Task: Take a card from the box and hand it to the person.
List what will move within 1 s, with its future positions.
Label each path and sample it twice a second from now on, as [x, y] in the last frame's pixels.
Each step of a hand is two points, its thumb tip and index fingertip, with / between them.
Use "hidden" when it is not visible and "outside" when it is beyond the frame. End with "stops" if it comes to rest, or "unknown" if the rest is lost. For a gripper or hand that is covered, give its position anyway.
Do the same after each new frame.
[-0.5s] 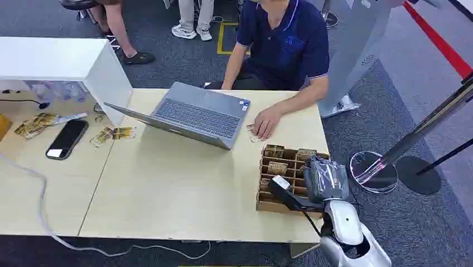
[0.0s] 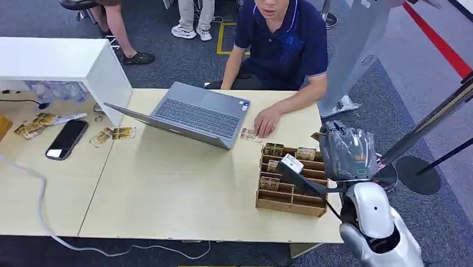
small printed card: [319, 139] hidden [324, 108]
robot hand: [320, 142]/[324, 129] [334, 92]/[336, 78] [327, 97]/[330, 80]
human hand: [254, 132]/[258, 136] [273, 120]/[280, 132] [313, 97]/[321, 102]

